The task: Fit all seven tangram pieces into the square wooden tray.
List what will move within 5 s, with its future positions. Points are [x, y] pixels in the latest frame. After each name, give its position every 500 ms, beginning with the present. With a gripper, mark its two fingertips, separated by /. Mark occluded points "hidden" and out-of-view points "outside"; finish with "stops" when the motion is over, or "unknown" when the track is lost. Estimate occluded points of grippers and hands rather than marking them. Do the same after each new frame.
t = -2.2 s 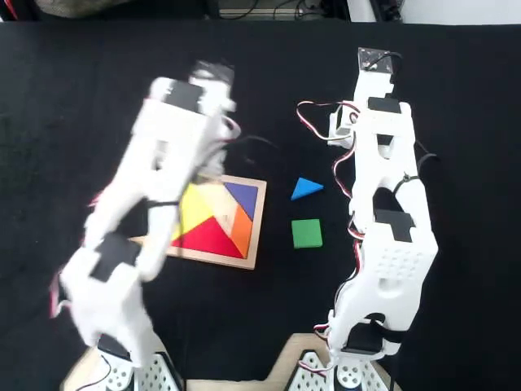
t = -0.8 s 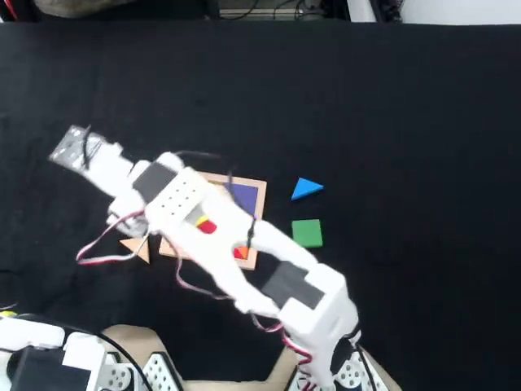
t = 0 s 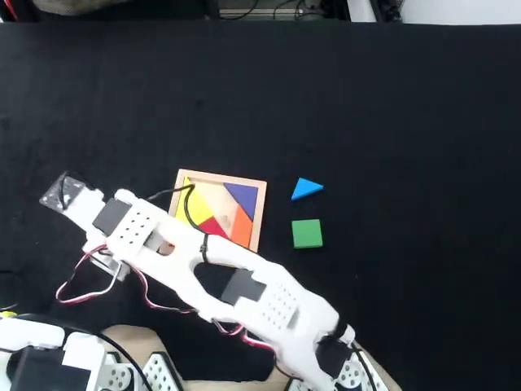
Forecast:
small tan triangle: hidden hidden hidden hidden hidden [240, 205] [240, 214] [227, 210] [219, 208] [214, 210] [216, 212]
right gripper: [133, 257]/[144, 236] [133, 256]/[145, 237] [136, 253]/[146, 237] [146, 245]/[154, 229] [185, 223]/[186, 207] [244, 209]/[232, 198] [245, 213]/[230, 206] [232, 210]/[218, 202] [224, 210]/[211, 200] [219, 211]/[205, 200] [218, 208]/[203, 193]

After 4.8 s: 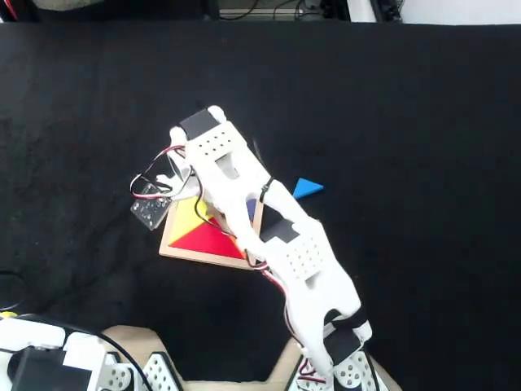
small tan triangle: [215, 212] [217, 212] [217, 212] hidden hidden hidden [229, 213] [232, 218] [234, 222] [234, 223] hidden
square wooden tray: [214, 218] [214, 218] [214, 218] [214, 218] [218, 214] [219, 213] [220, 214] [222, 220] [224, 223] [222, 224] [218, 225]
right gripper: [220, 213]/[204, 199] [214, 200]/[201, 185] [207, 204]/[204, 188] [212, 209]/[208, 193] [222, 209]/[218, 194] [226, 207]/[222, 192] [227, 204]/[224, 190] [228, 208]/[224, 194] [228, 205]/[225, 190] [223, 198]/[221, 184] [211, 203]/[209, 188]

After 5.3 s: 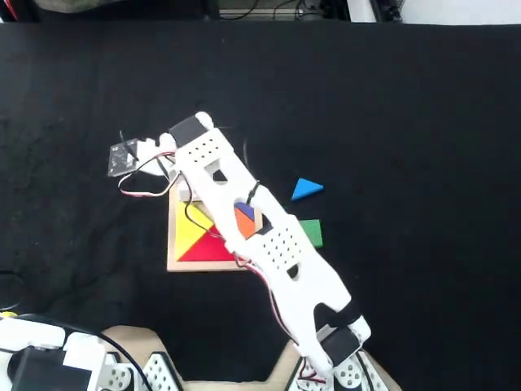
green square: [307, 234] [307, 234] [307, 234] [307, 234] [307, 234] [307, 234] [306, 234] [300, 232] [295, 231] [287, 215] [267, 192]
right gripper: [204, 205]/[202, 191] [217, 165]/[220, 151] [260, 152]/[270, 140] [291, 205]/[308, 191] [298, 232]/[326, 224] [294, 236]/[326, 229] [290, 236]/[323, 229] [285, 236]/[316, 227] [281, 235]/[310, 226] [273, 220]/[301, 209] [254, 199]/[281, 185]

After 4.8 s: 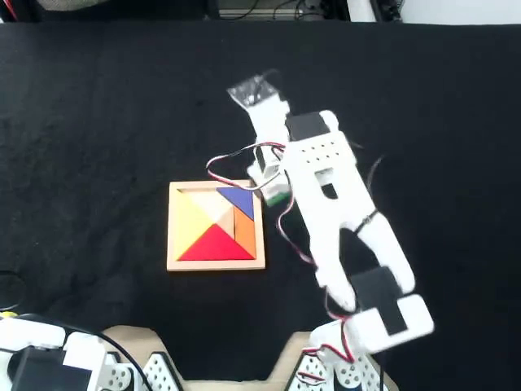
green square: [274, 190] [255, 195] [236, 200] [217, 204] [218, 204] [218, 204] [217, 204] hidden hidden [216, 205] [216, 205]
right gripper: [261, 196]/[289, 183] [243, 202]/[269, 187] [224, 208]/[248, 191] [205, 213]/[228, 195] [207, 213]/[230, 195] [206, 213]/[229, 195] [205, 215]/[228, 195] [199, 220]/[223, 199] [197, 218]/[220, 197] [190, 201]/[208, 185] [193, 202]/[209, 187]

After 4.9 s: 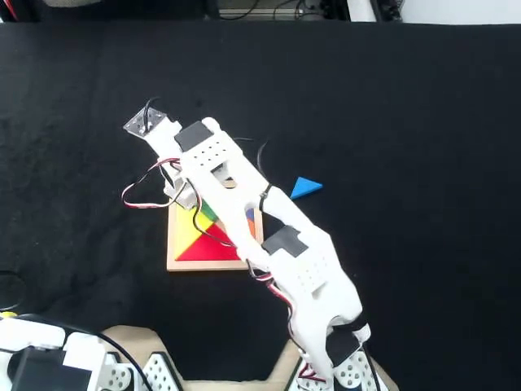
small blue triangle: [305, 188] [305, 188] [305, 188] [305, 188] [305, 188] [305, 188] [305, 188] [303, 186] [295, 183] [289, 183] [289, 183]
left gripper: [3, 314]/[11, 315] [3, 314]/[11, 315] [3, 314]/[11, 315] [3, 314]/[11, 315] [5, 311]/[13, 313] [6, 309]/[15, 311] [7, 308]/[16, 310] [7, 308]/[16, 310] [7, 308]/[16, 310] [11, 301]/[20, 305] [132, 187]/[153, 192]
right gripper: [191, 202]/[208, 187] [199, 201]/[214, 188] [197, 198]/[212, 185] [203, 205]/[217, 193] [256, 198]/[271, 190] [309, 192]/[325, 186] [334, 188]/[350, 185] [318, 184]/[334, 180] [298, 170]/[313, 165] [294, 147]/[309, 142] [357, 152]/[372, 151]

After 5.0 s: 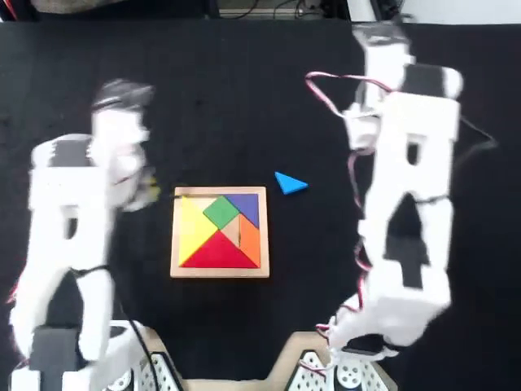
left gripper: [132, 187]/[153, 192] [262, 178]/[267, 198] [284, 174]/[287, 197] [286, 175]/[285, 202] [283, 177]/[279, 206] [284, 176]/[283, 202] [285, 175]/[286, 197] [284, 176]/[286, 198] [283, 180]/[283, 201] [278, 182]/[276, 198] [263, 180]/[261, 196]
right gripper: [357, 152]/[372, 151] [383, 208]/[396, 212] [402, 211]/[415, 218] [407, 210]/[420, 217] stops

